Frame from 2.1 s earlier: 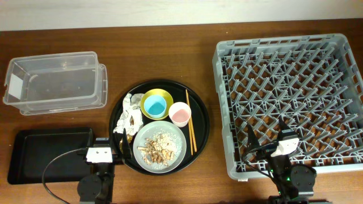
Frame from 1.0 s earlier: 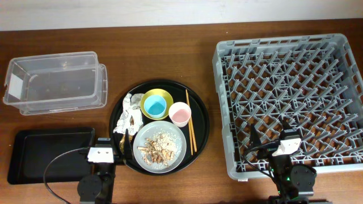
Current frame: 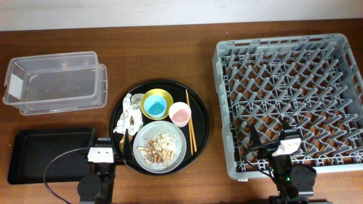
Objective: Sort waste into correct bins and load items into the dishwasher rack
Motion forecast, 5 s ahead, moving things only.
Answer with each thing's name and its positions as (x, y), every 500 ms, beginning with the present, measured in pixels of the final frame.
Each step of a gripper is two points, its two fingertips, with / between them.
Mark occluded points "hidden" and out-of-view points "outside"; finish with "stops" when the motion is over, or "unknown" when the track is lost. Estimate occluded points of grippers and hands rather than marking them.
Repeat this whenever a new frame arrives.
robot's left gripper: (94, 129)/(125, 129) (94, 129)/(125, 129) (94, 129)/(125, 129) (94, 129)/(125, 129) (131, 127)/(157, 146) (135, 128)/(159, 155) (112, 107)/(143, 118) (111, 116)/(139, 115) (104, 110)/(132, 102) (118, 108)/(130, 104) (123, 111)/(131, 108)

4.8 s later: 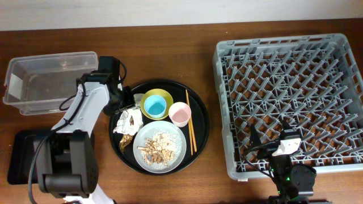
large crumpled white napkin: (128, 117) (128, 117) (123, 115) (95, 98) (71, 86) (69, 89) stops
small crumpled white tissue: (134, 107) (134, 107) (134, 107) (134, 107) (134, 107) (134, 107) (134, 107) (134, 107) (118, 99) (69, 68) (67, 86)
robot's left gripper: (121, 109)/(131, 105) (127, 110)/(127, 110) (122, 104)/(122, 104) (70, 54)/(70, 54) (40, 76)/(63, 57) (96, 97)/(113, 85) (120, 107)/(134, 100) (123, 111)/(135, 106) (128, 106)/(128, 106) (61, 67)/(61, 67) (38, 89)/(58, 66)

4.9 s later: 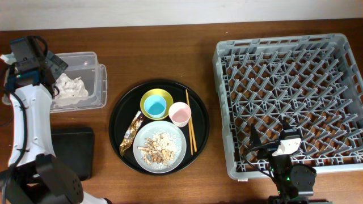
gold foil wrapper: (131, 133) (131, 133) (131, 133) (131, 133) (130, 133) (118, 123) (89, 95) (78, 84) stops
robot's left gripper: (33, 88)/(53, 65) (78, 110)/(99, 93) (109, 130)/(128, 122) (119, 125)/(136, 122) (121, 127)/(137, 124) (126, 117)/(126, 117) (72, 65)/(72, 65) (44, 80)/(51, 64) (72, 97)/(85, 76) (83, 140)/(105, 116) (71, 143)/(93, 118)

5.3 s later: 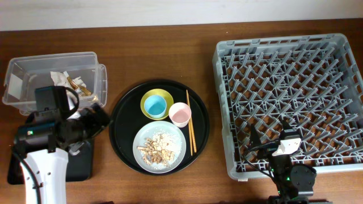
robot's left gripper: (83, 141)/(105, 118) (130, 127)/(159, 122) (135, 100)/(155, 96) (137, 108)/(151, 104) (139, 109)/(148, 106) (140, 110)/(147, 108) (142, 102)/(150, 99) (129, 100)/(142, 97) (61, 111)/(90, 93) (49, 122)/(73, 98) (50, 122)/(74, 98)
robot's right gripper: (253, 124)/(282, 121) (253, 124)/(282, 121) (253, 124)/(282, 121) (253, 124)/(282, 121) (253, 124)/(282, 121) (253, 124)/(282, 121) (253, 124)/(282, 121) (253, 124)/(282, 121) (253, 124)/(282, 121) (248, 125)/(276, 119) (262, 146)/(270, 121)

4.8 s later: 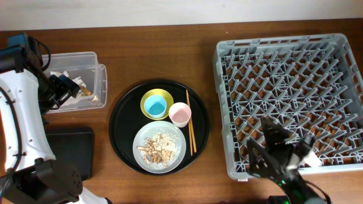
robot's right gripper: (250, 139)/(263, 119) (281, 135)/(293, 115) (263, 99)/(291, 89) (187, 124)/(215, 104) (143, 136)/(170, 114) (135, 140)/(158, 120) (159, 127)/(180, 112) (169, 127)/(181, 117) (172, 124)/(175, 122) (176, 113)/(176, 113) (239, 65)/(240, 65)

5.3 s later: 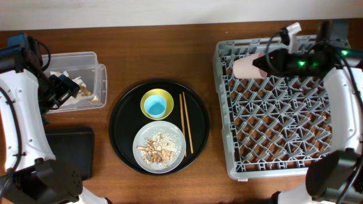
pink cup: (249, 67) (251, 59) (247, 58) (248, 63) (254, 67) (261, 73) (266, 80) stops
robot's right gripper: (255, 63)/(255, 63) (261, 54)/(261, 54) (257, 51)/(257, 51) (254, 55)/(254, 55) (260, 62)/(260, 62) (276, 69)/(276, 71) (299, 65)/(304, 72) (201, 78)/(225, 75) (159, 103)/(180, 94) (149, 102)/(170, 91) (139, 117)/(153, 107)

